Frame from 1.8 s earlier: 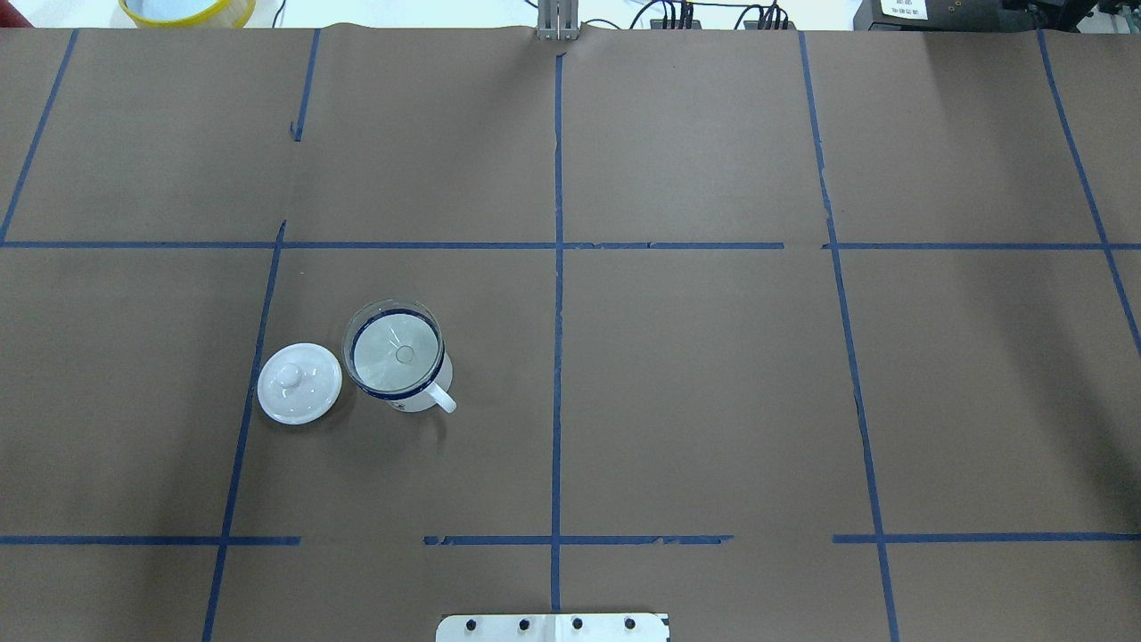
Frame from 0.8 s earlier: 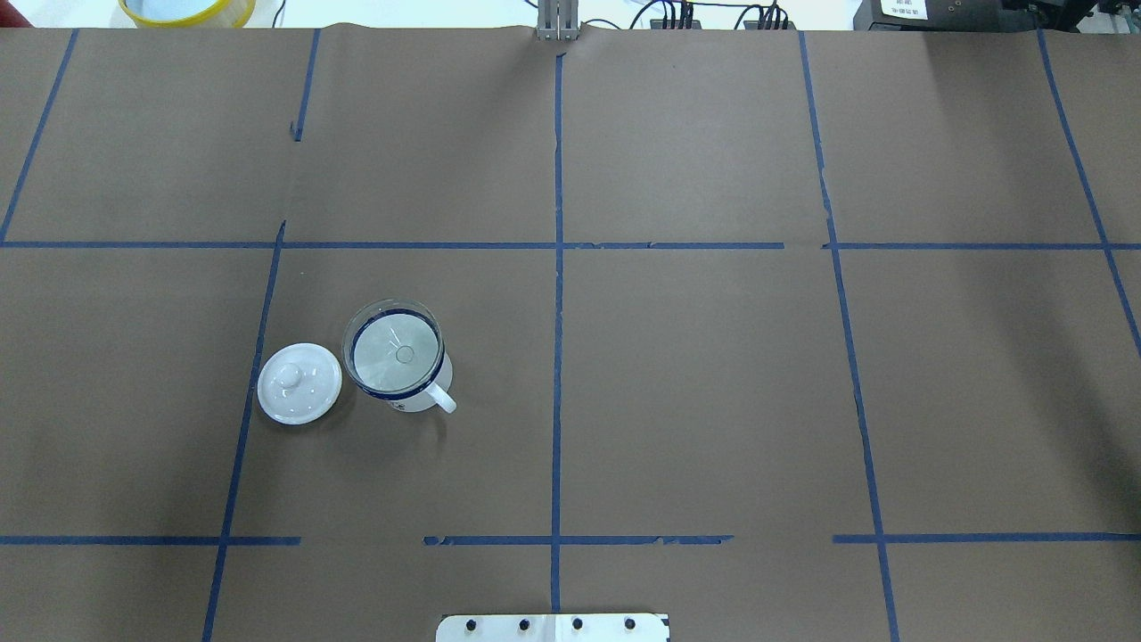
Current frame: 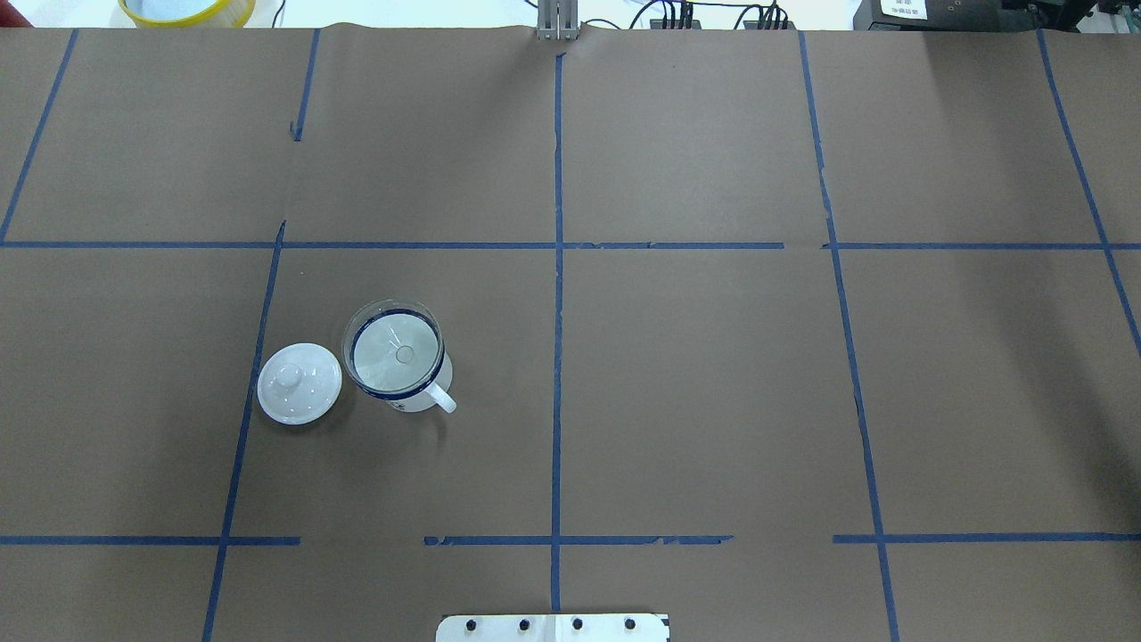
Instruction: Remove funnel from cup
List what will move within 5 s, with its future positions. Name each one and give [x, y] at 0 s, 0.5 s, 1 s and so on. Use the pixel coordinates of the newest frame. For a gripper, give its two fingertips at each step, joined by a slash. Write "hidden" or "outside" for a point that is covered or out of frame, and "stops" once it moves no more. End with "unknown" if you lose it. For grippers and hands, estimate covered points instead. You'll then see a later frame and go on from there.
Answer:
clear glass funnel: [394, 348] [394, 348] [394, 348] [394, 348] [394, 348] [393, 348] [383, 342] [352, 275] [346, 154] [355, 104] [363, 120]
robot's left gripper: outside [143, 198]/[215, 183] [333, 269]/[404, 247] [389, 331]/[460, 311] [403, 343]/[464, 327] [433, 337]/[442, 334] [430, 333]/[432, 332] [411, 258]/[413, 257] [377, 107]/[379, 105] [378, 33]/[379, 31] [378, 72]/[379, 70]

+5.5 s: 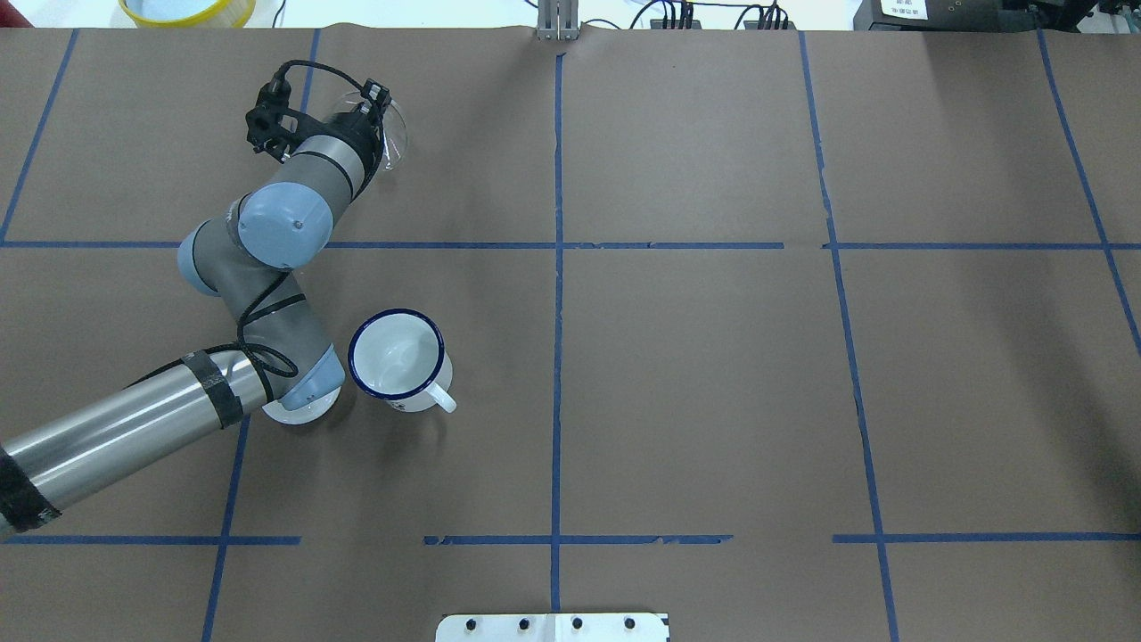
robot's left gripper: [383, 100]/[384, 98] [381, 110]/[386, 98] [368, 117]/[403, 78] [313, 171]/[375, 146] [228, 254]/[304, 246] [228, 305]/[301, 299] [245, 353]/[312, 347] [255, 381]/[322, 374] [267, 382]/[322, 376] [284, 381]/[315, 377] [280, 376]/[306, 373]

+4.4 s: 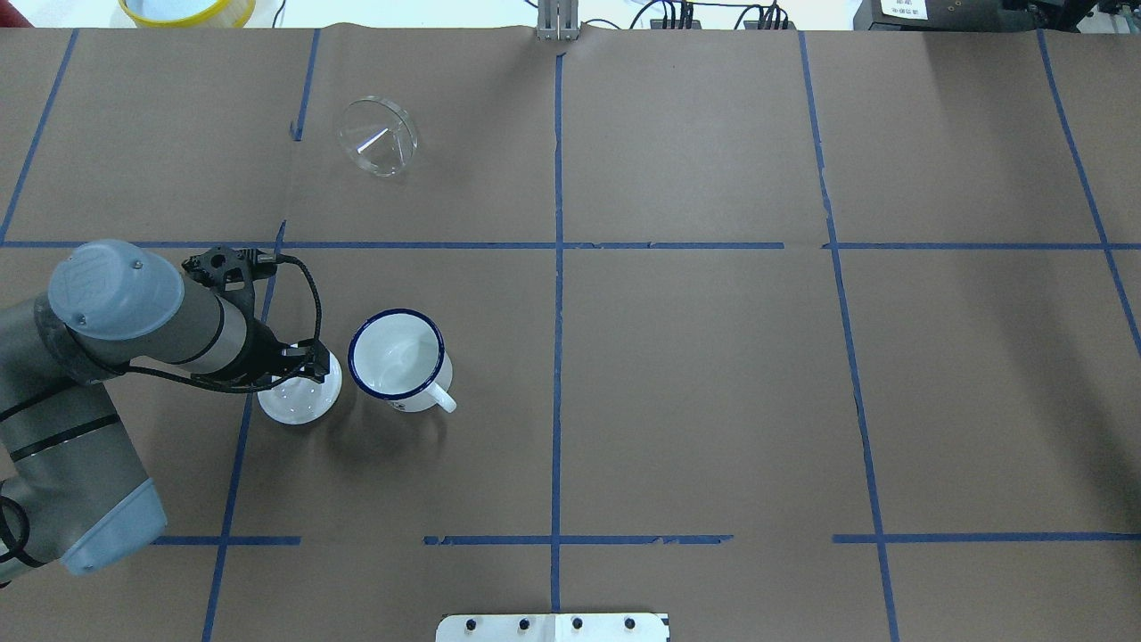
white lid with knob: [298, 383] [287, 372] [282, 359] [352, 339] [383, 336] [390, 341] [392, 348] [395, 357] stops
robot's left gripper: [277, 381]/[320, 376] [285, 379]/[311, 376] [259, 357]/[289, 352] [336, 334]/[367, 327] [370, 331]/[399, 324] [374, 339]/[403, 332] [373, 342]/[402, 335] [377, 352]/[406, 345] [377, 357]/[405, 351] [371, 359]/[408, 351] [335, 342]/[413, 328]

